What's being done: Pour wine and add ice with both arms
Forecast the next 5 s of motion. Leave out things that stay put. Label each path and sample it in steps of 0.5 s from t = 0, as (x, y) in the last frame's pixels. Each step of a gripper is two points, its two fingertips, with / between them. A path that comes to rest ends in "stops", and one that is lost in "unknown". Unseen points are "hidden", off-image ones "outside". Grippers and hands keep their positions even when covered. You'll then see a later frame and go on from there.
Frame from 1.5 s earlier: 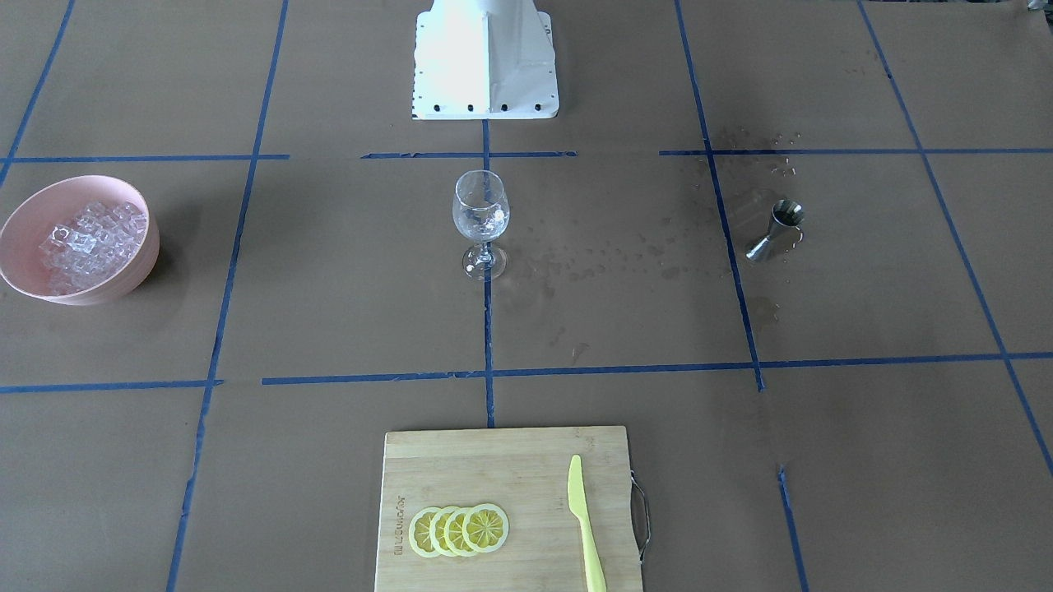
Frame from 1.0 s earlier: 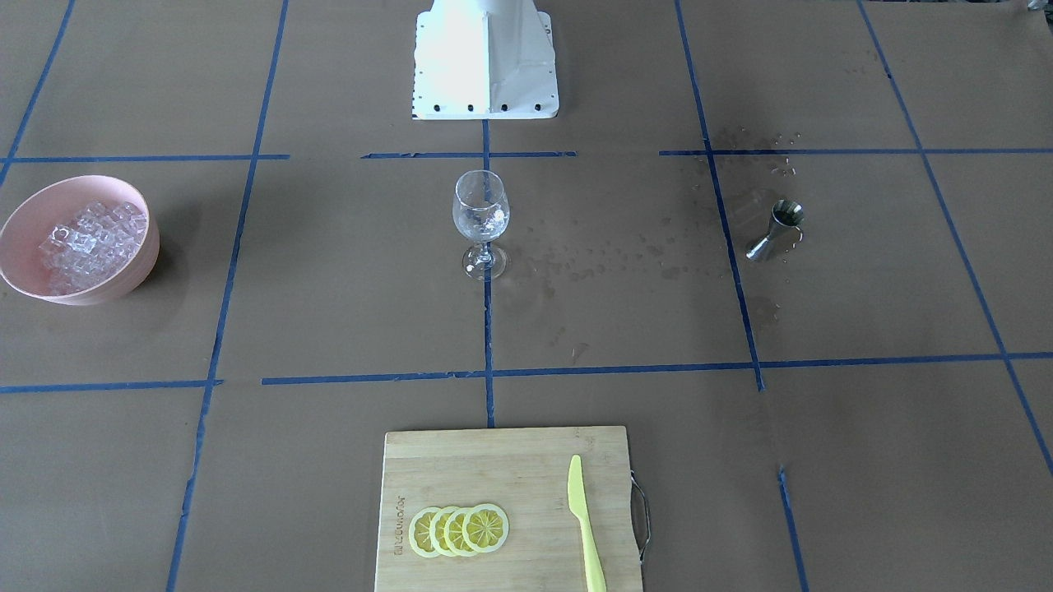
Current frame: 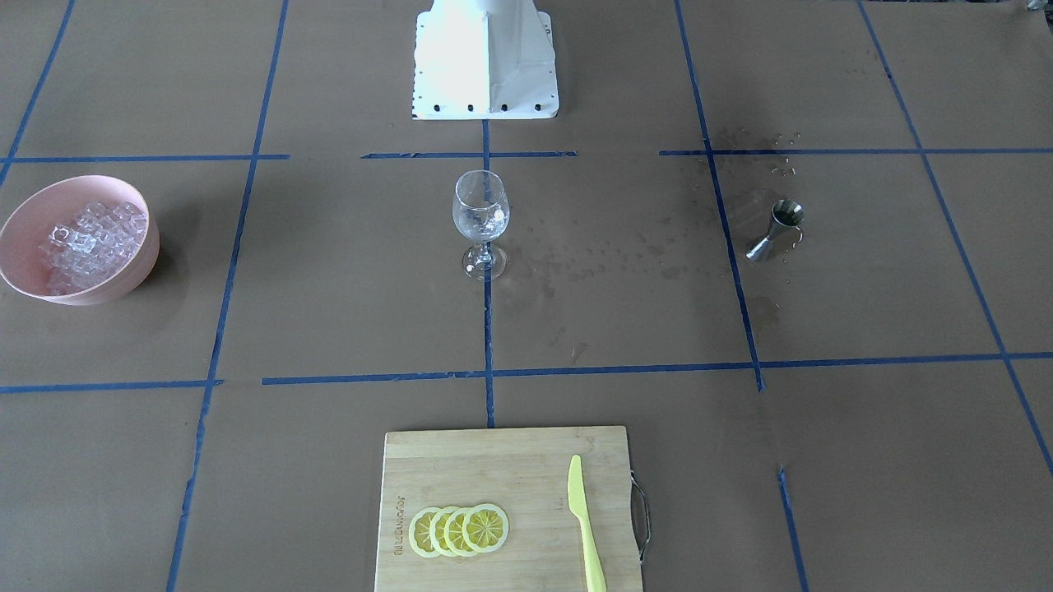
robot's left gripper: outside outside outside outside/(993, 173) (987, 224)/(913, 197) (890, 230)/(823, 210) (838, 217)/(776, 201) (820, 216)/(762, 204) (806, 229)/(751, 219) (797, 238)/(744, 230) (781, 244)/(757, 240)

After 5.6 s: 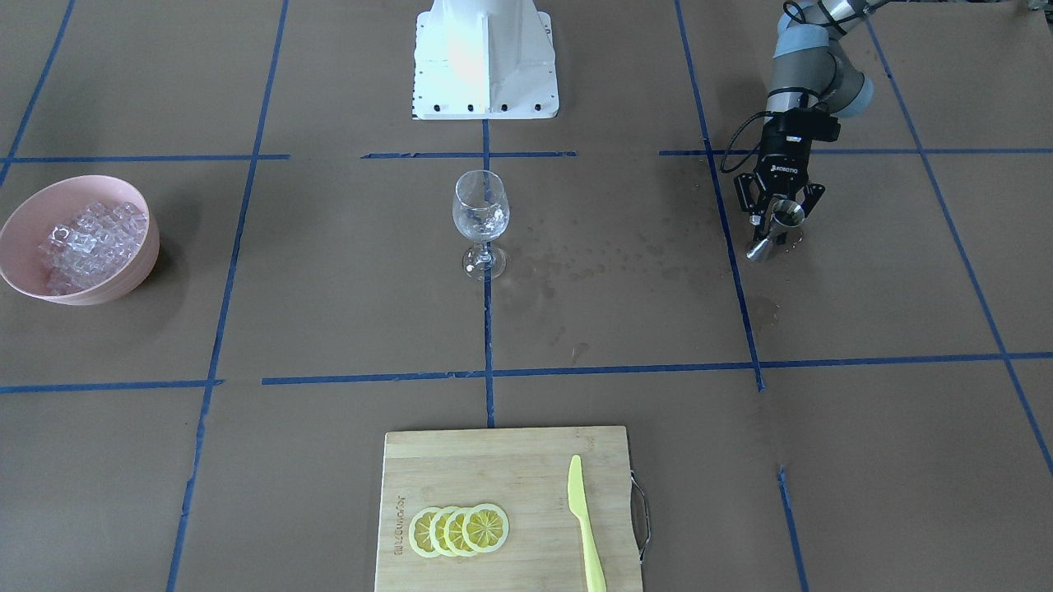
steel jigger: (775, 230) (775, 230) (775, 230) (769, 225) (758, 214) (747, 204) (684, 200) (609, 198) (590, 200) (577, 202) (564, 204)
robot's left gripper: (779, 244)/(758, 241) (779, 244)/(758, 241) (781, 244)/(759, 240) (777, 243)/(764, 241) (781, 238)/(768, 236) (757, 223)/(744, 220) (689, 211)/(675, 207) (615, 215)/(600, 212) (588, 211)/(573, 208) (574, 217)/(561, 214) (574, 218)/(560, 216)

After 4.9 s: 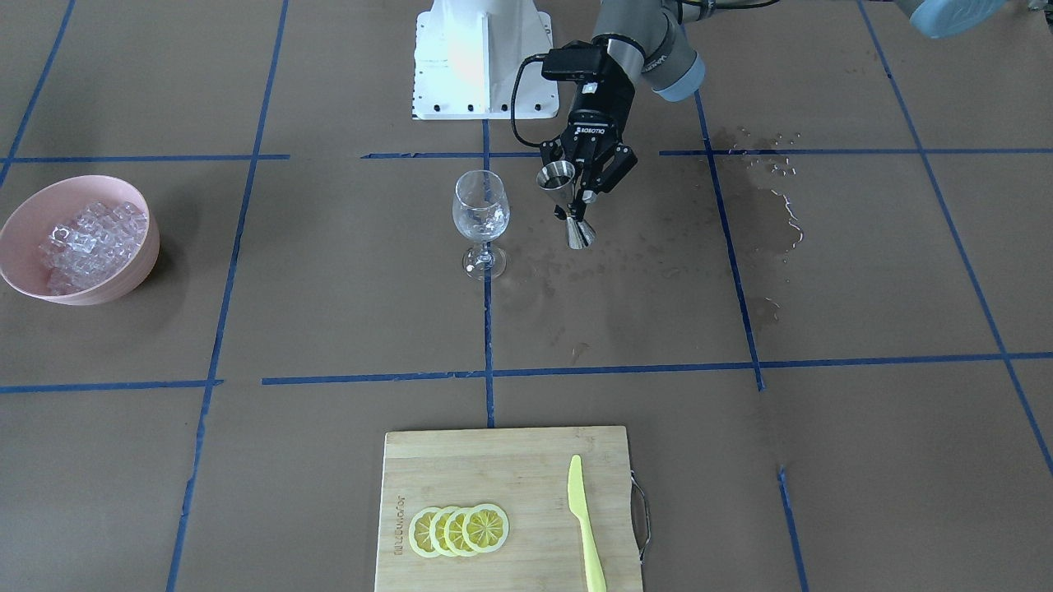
steel jigger: (566, 204) (555, 202) (544, 201) (533, 199) (532, 197) (532, 195) (531, 193) (531, 189) (538, 178) (548, 163) (557, 148)
robot's left gripper: (576, 220)/(562, 218) (560, 215)/(547, 214) (548, 215)/(536, 216) (542, 211)/(532, 213) (539, 209)/(532, 212) (533, 202)/(528, 208) (540, 201)/(537, 208) (537, 197)/(537, 204) (539, 194)/(538, 201) (544, 182)/(541, 190) (558, 154)/(551, 163)

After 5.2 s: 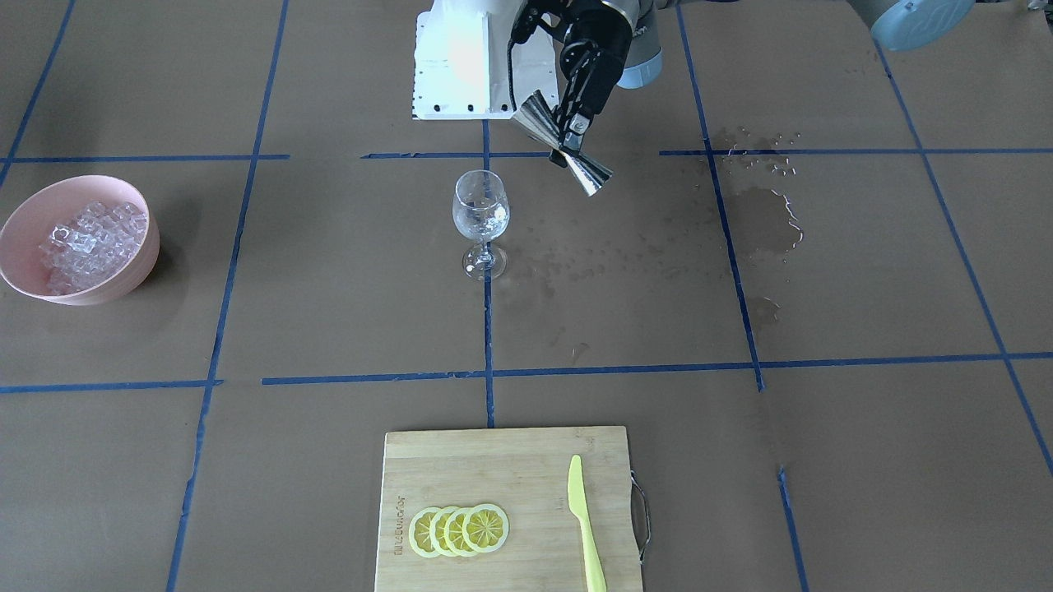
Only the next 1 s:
steel jigger: (561, 143) (643, 158) (729, 159)
robot's left gripper: (573, 152)/(564, 161) (650, 168)/(640, 175) (739, 170)/(727, 176)

